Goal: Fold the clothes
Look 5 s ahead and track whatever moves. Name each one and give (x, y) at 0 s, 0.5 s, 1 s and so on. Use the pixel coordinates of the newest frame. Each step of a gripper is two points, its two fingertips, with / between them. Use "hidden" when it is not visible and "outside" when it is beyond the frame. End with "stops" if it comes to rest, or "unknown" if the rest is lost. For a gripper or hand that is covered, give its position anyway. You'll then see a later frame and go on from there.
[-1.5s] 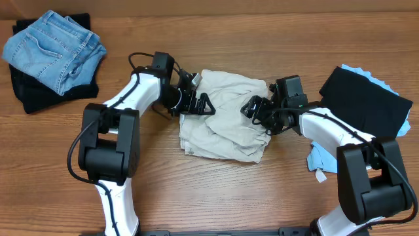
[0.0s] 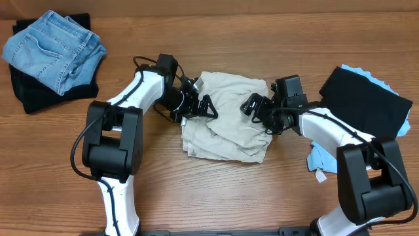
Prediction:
beige folded shorts: (227, 117) (230, 119) (233, 122) (220, 95) (195, 66) (143, 55) (91, 43) (48, 35) (42, 39) (41, 40) (41, 42)
robot's left gripper: (197, 120)/(217, 116) (198, 126)/(216, 124) (209, 130)/(217, 130) (211, 102)/(213, 101) (179, 57)/(181, 56) (93, 27)/(94, 26) (18, 9)/(20, 8) (45, 51)/(46, 49) (5, 80)/(25, 55) (3, 8)/(3, 8) (35, 46)/(37, 45)
robot's right gripper: (242, 108)/(263, 122) (242, 108)/(263, 122) (241, 108)/(261, 122) (245, 104)/(265, 121) (260, 101)/(278, 122) stops

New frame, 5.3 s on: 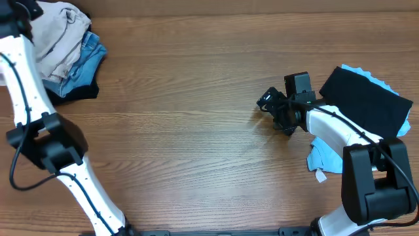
robot's left gripper: (21, 5)/(23, 5) (60, 27)/(64, 26) (21, 49)/(28, 46) outside (57, 58)/(106, 67) (95, 194)/(161, 223) (120, 142)/(150, 145) (117, 149)/(146, 146) stops
robot's right gripper: (260, 101)/(278, 122) (260, 101)/(278, 122) (260, 101)/(278, 122) (262, 104)/(280, 125) (296, 104)/(315, 126) (295, 107)/(314, 128) (295, 107)/(314, 129) (299, 108)/(317, 129) (320, 125)/(337, 140) (298, 130)/(327, 127) (298, 132)/(329, 132)

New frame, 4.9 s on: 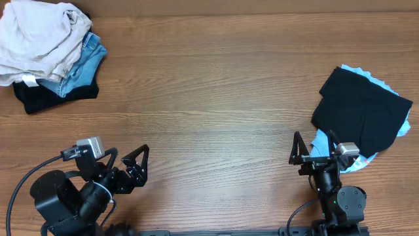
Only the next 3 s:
robot's left gripper: (117, 150)/(146, 146) (117, 150)/(146, 146) (124, 140)/(161, 157) (133, 134)/(166, 147) (99, 132)/(135, 130) (105, 141)/(138, 137) (105, 141)/(138, 137)

